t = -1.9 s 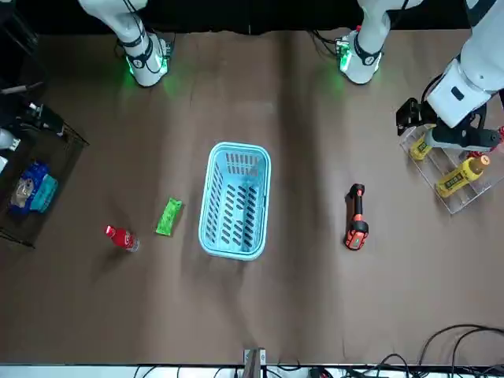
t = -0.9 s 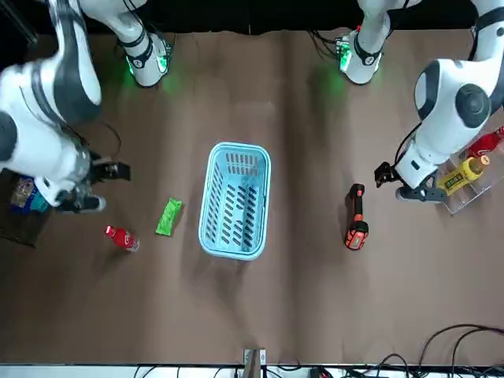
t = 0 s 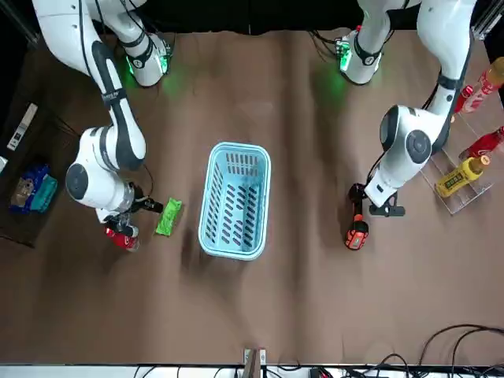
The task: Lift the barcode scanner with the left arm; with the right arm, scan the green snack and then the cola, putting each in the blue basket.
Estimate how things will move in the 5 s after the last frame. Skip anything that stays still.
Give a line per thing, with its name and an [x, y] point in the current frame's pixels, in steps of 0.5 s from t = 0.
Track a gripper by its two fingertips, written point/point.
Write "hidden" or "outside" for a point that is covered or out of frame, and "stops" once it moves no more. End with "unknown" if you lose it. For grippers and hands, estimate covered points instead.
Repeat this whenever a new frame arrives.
black and orange barcode scanner: [357, 218] [357, 218] [357, 218] [358, 218] [360, 217] [360, 218] [354, 215] [327, 189] [292, 160] [272, 145] [264, 146]
green snack packet: [169, 217] [169, 217] [169, 217] [169, 216] [170, 216] [166, 225] [155, 223] [173, 212] [204, 194] [225, 189] [231, 189]
left gripper: [161, 212]/[162, 205] [164, 215]/[166, 208] [168, 214]/[170, 207] [169, 213]/[171, 208] [169, 213]/[171, 208] [165, 219]/[167, 213] [154, 215]/[155, 209] [170, 203]/[171, 197] [202, 185]/[202, 179] [223, 180]/[224, 174] [229, 180]/[230, 173]
right gripper: [351, 201]/[362, 198] [350, 207]/[363, 206] [349, 209]/[363, 210] [351, 209]/[363, 210] [354, 208]/[362, 209] [354, 208]/[363, 209] [345, 201]/[356, 203] [315, 176]/[320, 170] [281, 150]/[284, 141] [263, 134]/[265, 126] [256, 134]/[257, 126]

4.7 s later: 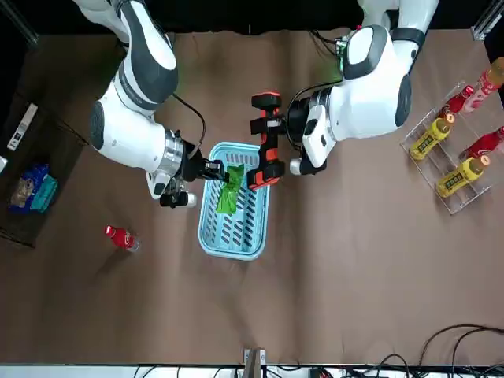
black and orange barcode scanner: [267, 141] [262, 148] [259, 150] [268, 155] [298, 180] [306, 187] [307, 188] [308, 189] [305, 190] stops
green snack packet: [231, 189] [232, 189] [232, 189] [232, 190] [233, 194] [234, 202] [235, 212] [235, 221] stops
left gripper: [228, 180]/[229, 174] [230, 179]/[231, 173] [230, 179]/[231, 173] [229, 181]/[230, 175] [230, 185]/[231, 179] [220, 192]/[221, 184] [206, 199]/[206, 190] [187, 208]/[187, 196] [120, 221]/[119, 207] [113, 234]/[112, 220] [119, 236]/[119, 224]
right gripper: [259, 129]/[261, 121] [254, 136]/[256, 128] [251, 139]/[252, 131] [259, 144]/[260, 136] [286, 168]/[287, 160] [295, 175]/[295, 167] [296, 176]/[297, 168] [297, 177]/[297, 169] [294, 179]/[294, 170] [292, 181]/[293, 173] [291, 182]/[292, 174]

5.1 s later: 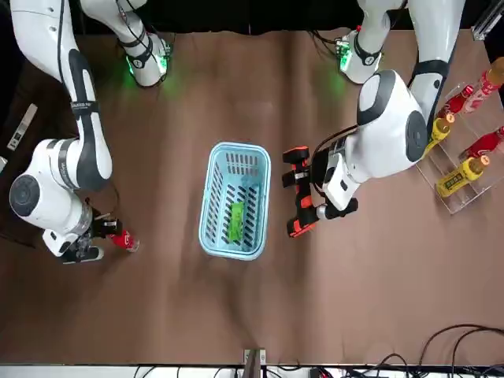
black and orange barcode scanner: [302, 193] [302, 193] [302, 193] [298, 188] [286, 170] [271, 147] [256, 132] [259, 137] [298, 176] [320, 202] [334, 222]
small red cola bottle: [123, 239] [123, 238] [124, 234] [152, 199] [188, 170] [210, 153] [216, 148] [219, 149] [225, 160] hidden hidden
left gripper: [121, 235]/[121, 224] [118, 234]/[118, 225] [118, 230]/[118, 221] [144, 195]/[146, 186] [175, 164]/[180, 156] [196, 149]/[201, 140] [200, 145]/[205, 135] [201, 145]/[207, 135] [209, 155]/[214, 146] [218, 161]/[225, 154] [228, 165]/[236, 160]
right gripper: [291, 183]/[291, 174] [291, 183]/[291, 174] [291, 183]/[291, 174] [289, 182]/[290, 173] [279, 162]/[280, 154] [265, 137]/[266, 129] [250, 120]/[251, 112] [253, 126]/[254, 118] [289, 166]/[290, 157] [311, 192]/[314, 186] [327, 211]/[333, 208]

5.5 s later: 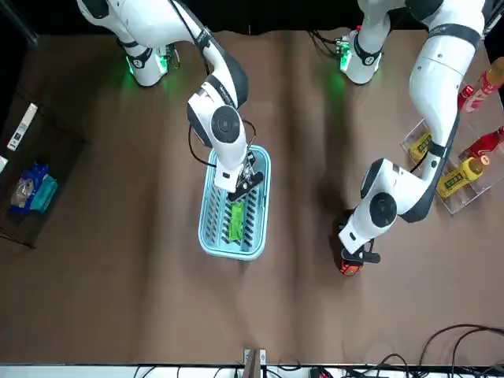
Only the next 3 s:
left gripper: [238, 169]/[247, 167] [237, 168]/[249, 165] [237, 168]/[251, 164] [202, 179]/[211, 171] [143, 197]/[143, 184] [124, 184]/[124, 168] [102, 166]/[100, 148]
right gripper: [343, 232]/[353, 232] [342, 229]/[354, 229] [340, 226]/[355, 226] [348, 218]/[358, 213] [361, 207]/[363, 194] [384, 199]/[384, 185] [404, 157]/[405, 138]

